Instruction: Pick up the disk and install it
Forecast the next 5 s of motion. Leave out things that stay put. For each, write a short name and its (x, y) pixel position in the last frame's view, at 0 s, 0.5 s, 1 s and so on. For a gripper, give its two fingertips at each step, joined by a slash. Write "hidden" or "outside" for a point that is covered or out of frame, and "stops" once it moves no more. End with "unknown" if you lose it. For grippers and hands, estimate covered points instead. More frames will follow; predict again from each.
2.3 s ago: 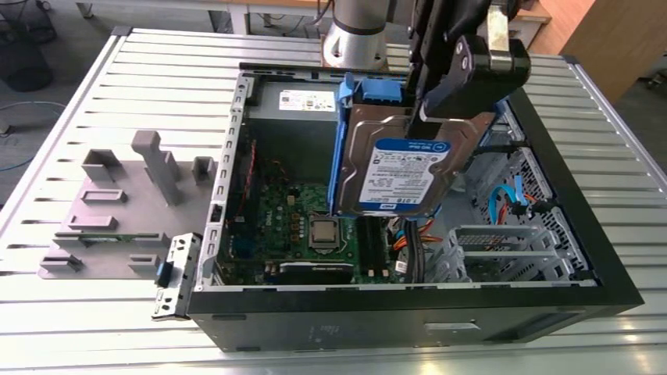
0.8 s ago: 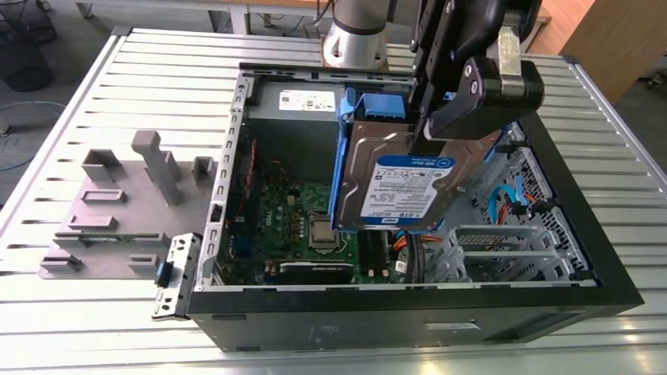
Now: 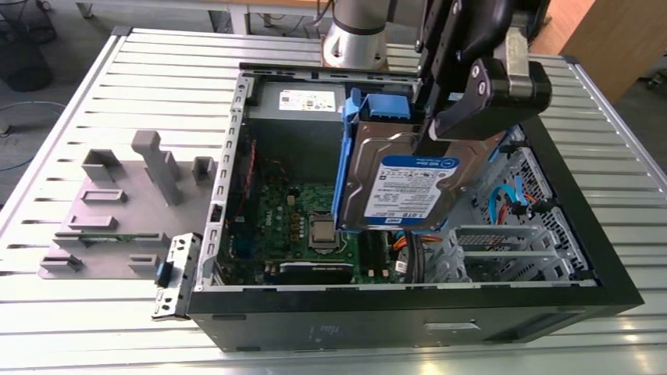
hard disk in blue caddy: (416, 166) (430, 166) (445, 167) (459, 168) (473, 169) (491, 169) (508, 170) (525, 172) (542, 173) (551, 175) (550, 179)
gripper: (421, 124)/(426, 149) (435, 124)/(441, 150) (453, 125)/(460, 150) (472, 125)/(481, 151) (492, 126)/(502, 151) (513, 127)/(523, 152) (530, 128)/(542, 152) (550, 129)/(563, 153) (569, 130)/(582, 154) (583, 131)/(597, 155) (581, 136)/(594, 160)

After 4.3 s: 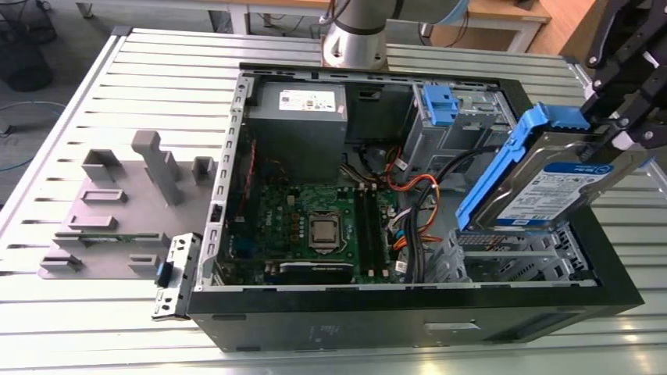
hard disk in blue caddy: (551, 174) (551, 177) (550, 181) (549, 184) (548, 187) (547, 189) (546, 191) (545, 193) (543, 196) (541, 199) (538, 202)
gripper: (578, 130)/(592, 155) (583, 134)/(597, 158) (579, 139)/(593, 164) (577, 143)/(591, 167) (576, 146)/(589, 170) (574, 148)/(587, 172) (573, 150)/(586, 174) (574, 153)/(587, 177) (571, 156)/(584, 180) (568, 160)/(580, 184) (564, 165)/(576, 189)

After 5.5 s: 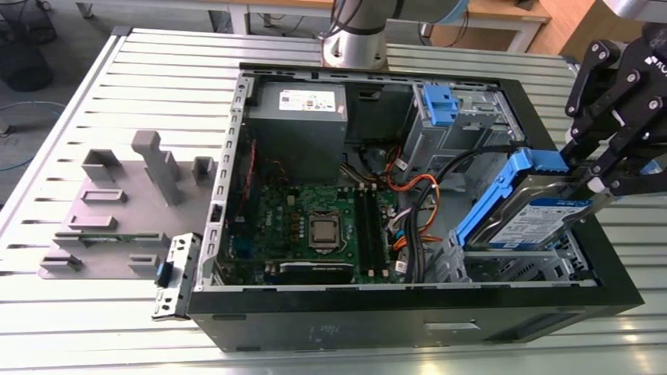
hard disk in blue caddy: (535, 205) (533, 206) (529, 209) (524, 215) (521, 218) (517, 222) (511, 228) (506, 233) (501, 236) (498, 240) (494, 244)
gripper: (561, 169)/(573, 193) (561, 169)/(572, 193) (556, 174)/(567, 197) (550, 180)/(561, 203) (545, 186)/(555, 209) (540, 191)/(550, 214) (535, 197)/(544, 219) (530, 202)/(539, 224) (526, 207)/(534, 229) (521, 212)/(529, 234) (517, 217)/(525, 238)

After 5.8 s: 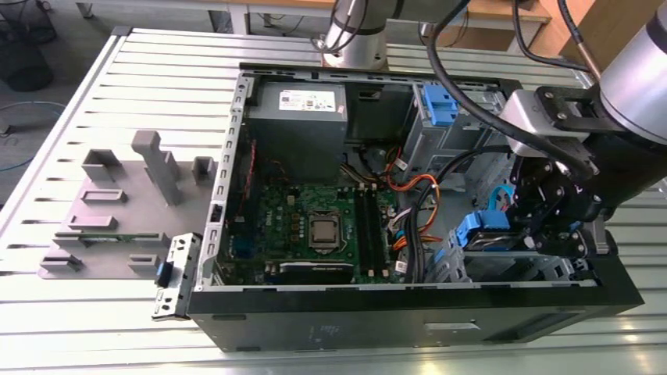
hard disk in blue caddy: (488, 250) (483, 254) (479, 259) stops

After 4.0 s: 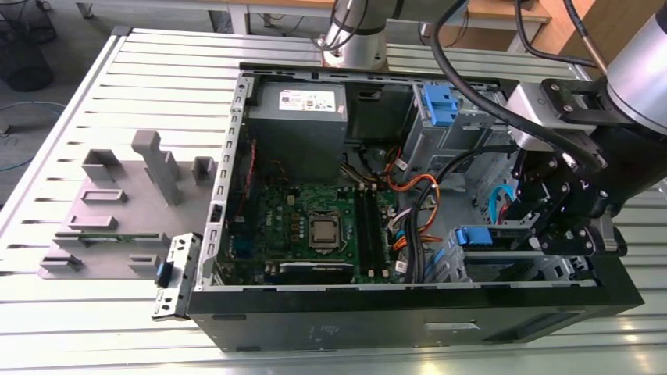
gripper: (513, 218)/(523, 245) (514, 217)/(524, 245) (515, 216)/(525, 244) (517, 214)/(527, 241) (517, 213)/(528, 241) (517, 213)/(528, 241) (515, 208)/(525, 235) (516, 204)/(526, 231) (516, 200)/(527, 227) (513, 194)/(523, 220) (518, 194)/(528, 220)

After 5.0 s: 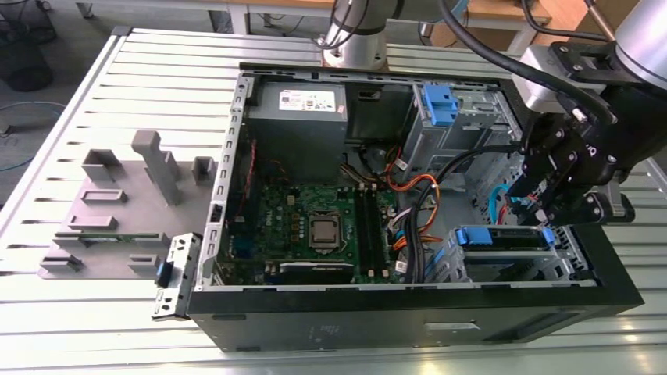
gripper: (518, 194)/(528, 220) (520, 196)/(531, 222) (519, 198)/(529, 224) (518, 201)/(528, 227) (516, 203)/(526, 229) (516, 203)/(526, 229) (517, 205)/(525, 227) (519, 214)/(521, 219) stops

